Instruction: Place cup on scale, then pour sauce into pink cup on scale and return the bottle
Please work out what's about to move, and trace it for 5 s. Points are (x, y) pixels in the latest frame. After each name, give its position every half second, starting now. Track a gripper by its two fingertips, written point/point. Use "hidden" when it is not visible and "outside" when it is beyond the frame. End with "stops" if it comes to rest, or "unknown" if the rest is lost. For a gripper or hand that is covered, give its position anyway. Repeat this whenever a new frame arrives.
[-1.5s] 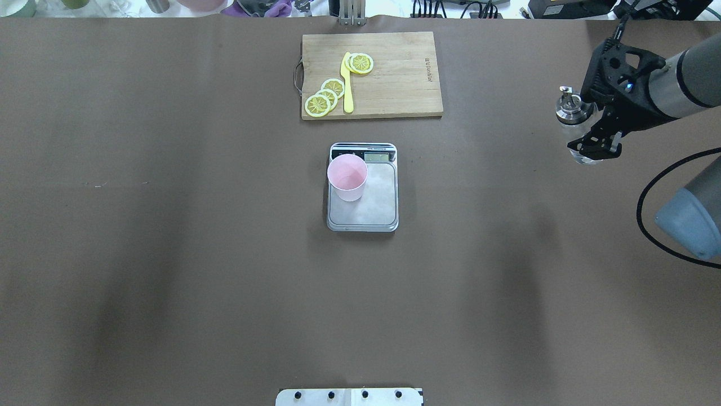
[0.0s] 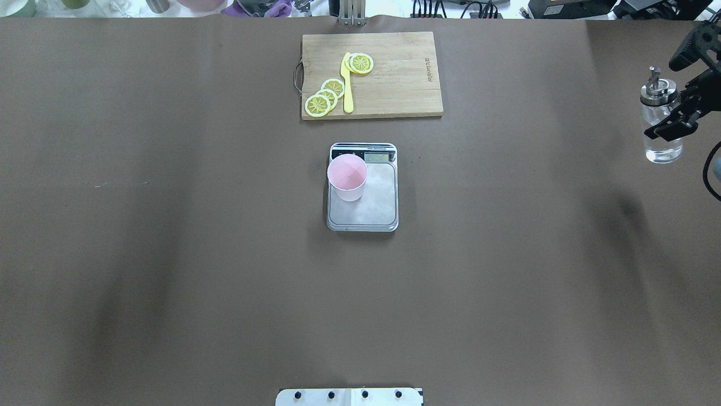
clear glass sauce bottle with metal spout: (660, 120) (660, 119) (659, 118) (652, 112) (645, 107) (637, 105) (621, 112) (613, 122) (611, 130) (609, 137) (608, 143)
robot's right gripper: (646, 135)/(661, 113) (647, 134)/(664, 114) (640, 129)/(661, 113) (642, 124)/(663, 108) (634, 120)/(653, 101) (620, 120)/(637, 99) (605, 129)/(619, 107) (600, 137)/(611, 114) (598, 146)/(607, 123) (597, 153)/(605, 129) (598, 157)/(604, 134)

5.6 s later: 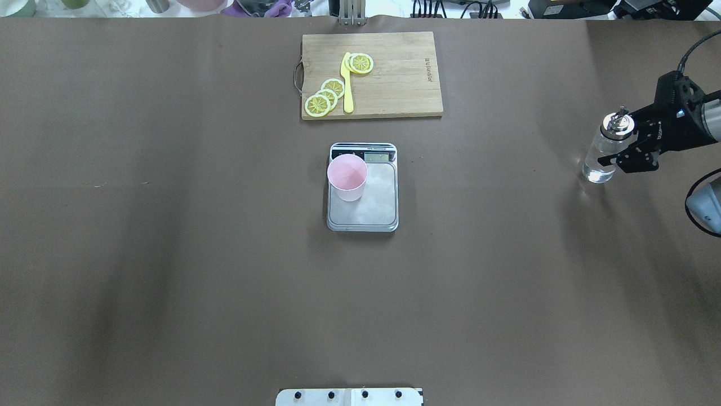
clear glass sauce bottle with metal spout: (607, 148) (609, 151) (610, 153) (612, 155) (615, 156) (617, 160) (621, 164) (626, 167) (630, 170) stops
robot's right gripper: (598, 162)/(603, 138) (599, 164)/(604, 141) (601, 166)/(606, 143) (603, 168)/(607, 145) (604, 170)/(609, 147) (608, 175)/(612, 152) (612, 180)/(616, 157) (617, 185)/(620, 162) (623, 187)/(626, 164) stops

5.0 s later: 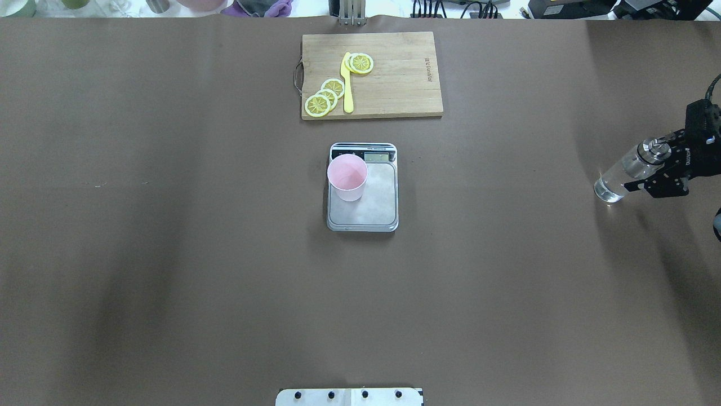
robot's right gripper: (625, 187)/(628, 164) (625, 187)/(628, 164) (627, 190)/(631, 159) (634, 187)/(639, 155) (652, 190)/(656, 159) (672, 186)/(677, 158) (696, 160)/(708, 136) outside outside outside outside

